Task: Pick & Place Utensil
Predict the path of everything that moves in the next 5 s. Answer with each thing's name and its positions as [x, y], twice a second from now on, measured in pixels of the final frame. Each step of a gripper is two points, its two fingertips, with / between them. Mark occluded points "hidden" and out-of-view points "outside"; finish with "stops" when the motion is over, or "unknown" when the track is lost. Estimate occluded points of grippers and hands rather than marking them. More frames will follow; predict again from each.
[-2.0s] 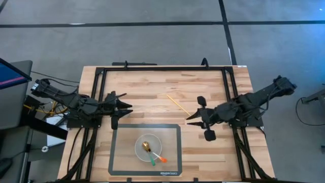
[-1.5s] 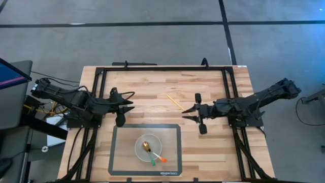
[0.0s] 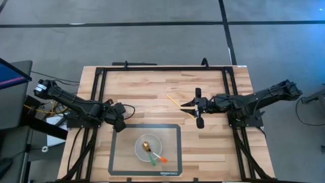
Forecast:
grey cup: [112, 109] [117, 119] [121, 129] [125, 135] stops
robot's left gripper: [122, 115]/[123, 116] [126, 121]/[126, 121] [126, 137]/[126, 137] [127, 141]/[127, 142] [127, 140]/[128, 143] [128, 140]/[129, 144] [128, 134]/[128, 138] [128, 129]/[129, 133] stops
robot's right gripper: [180, 109]/[180, 106] [180, 109]/[180, 106] [180, 109]/[180, 106] [180, 109]/[180, 106] [180, 109]/[180, 106] [180, 109]/[180, 106] [177, 106]/[177, 102] [174, 95]/[175, 93] [168, 98]/[169, 96] [169, 99]/[170, 98] [166, 97]/[166, 97]

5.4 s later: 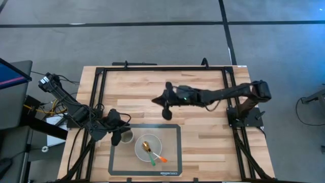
yellow straw: hidden hidden hidden hidden [127, 134] [131, 137] [134, 138] stops
robot's left gripper: [130, 125]/[131, 129] [128, 118]/[129, 121] [123, 99]/[124, 102] [124, 103]/[125, 105] [125, 103]/[125, 106] [125, 103]/[125, 106] [125, 104]/[125, 107] [123, 103]/[123, 106] [116, 103]/[116, 106] [124, 110]/[123, 114] [126, 105]/[125, 108]
robot's right gripper: [152, 100]/[152, 99] [150, 116]/[150, 116] [153, 128]/[153, 128] [124, 132]/[124, 132] [122, 134]/[122, 133] [122, 134]/[121, 130] [125, 133]/[123, 129] [162, 118]/[161, 114] [172, 119]/[171, 116] [185, 110]/[184, 107] [187, 98]/[187, 95]

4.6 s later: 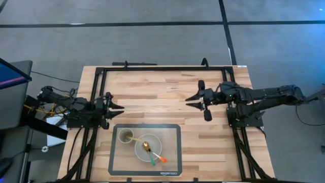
robot's left gripper: [124, 109]/[124, 112] [126, 104]/[126, 107] [120, 103]/[119, 106] [124, 107]/[123, 110] [124, 107]/[123, 110] [124, 103]/[124, 106] stops
robot's right gripper: [185, 106]/[185, 103] [187, 99]/[187, 96] [190, 106]/[189, 102] [200, 104]/[199, 101] [207, 106]/[207, 103] [205, 99]/[205, 96] stops

